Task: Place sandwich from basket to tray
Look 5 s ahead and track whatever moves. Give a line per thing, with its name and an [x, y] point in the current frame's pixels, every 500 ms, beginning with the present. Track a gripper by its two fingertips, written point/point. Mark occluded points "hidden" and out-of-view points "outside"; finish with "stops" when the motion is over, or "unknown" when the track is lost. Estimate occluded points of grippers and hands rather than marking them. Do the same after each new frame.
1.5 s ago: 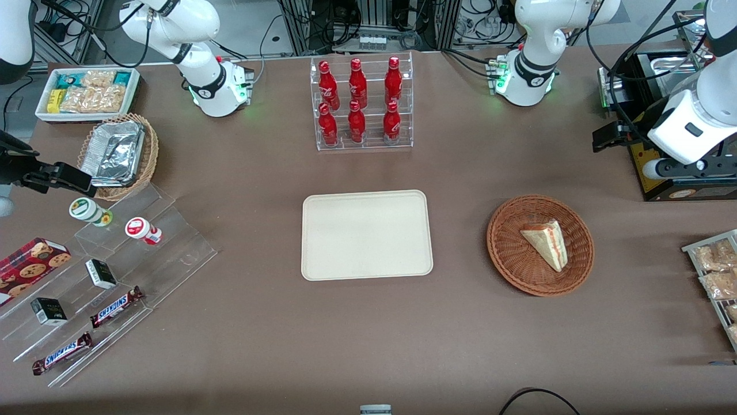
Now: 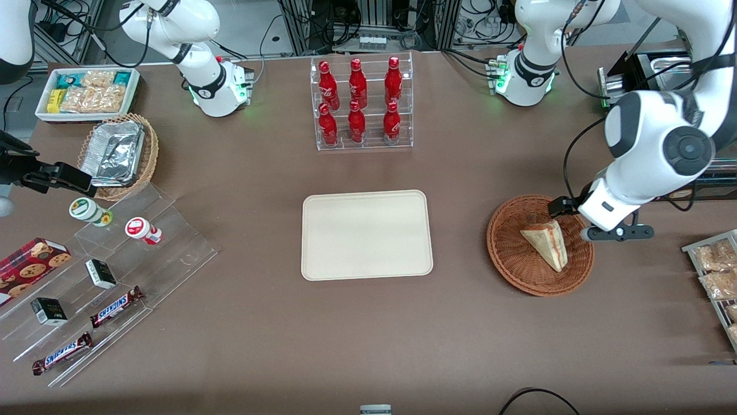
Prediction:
triangular sandwich: [547, 243] [547, 243] [547, 243] [547, 243] [547, 243] [547, 243] [527, 243] [498, 242] [455, 241] [407, 240] [375, 239]
gripper: [553, 216]/[589, 214] [544, 226]/[578, 223] [544, 236]/[571, 220] [544, 242]/[566, 222] [538, 245]/[559, 225] [540, 240]/[551, 230] [552, 233]/[558, 229] [509, 228]/[515, 226] [451, 219]/[456, 219] [402, 222]/[408, 221] [372, 223]/[377, 222]

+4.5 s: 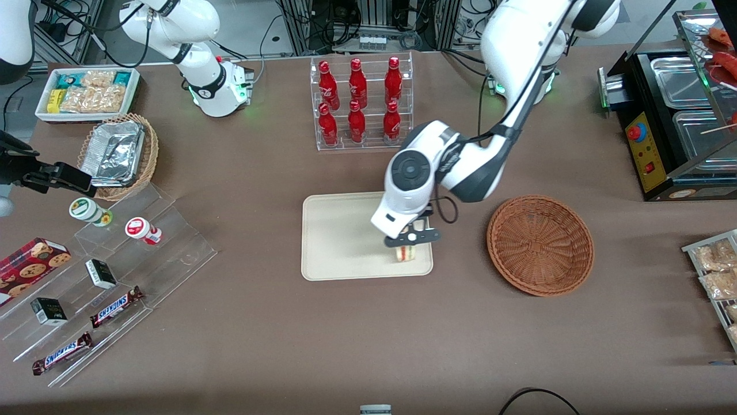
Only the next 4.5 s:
triangular sandwich: [404, 240] [375, 238] [370, 235] [366, 232] stops
gripper: [401, 222]/[406, 221] [371, 222]/[376, 222] [364, 219]/[369, 219] [361, 220]/[367, 218] [348, 222]/[375, 216] [345, 217]/[377, 210] [357, 210]/[390, 205] [393, 214]/[431, 210] [451, 215]/[492, 215] [523, 195]/[568, 200]

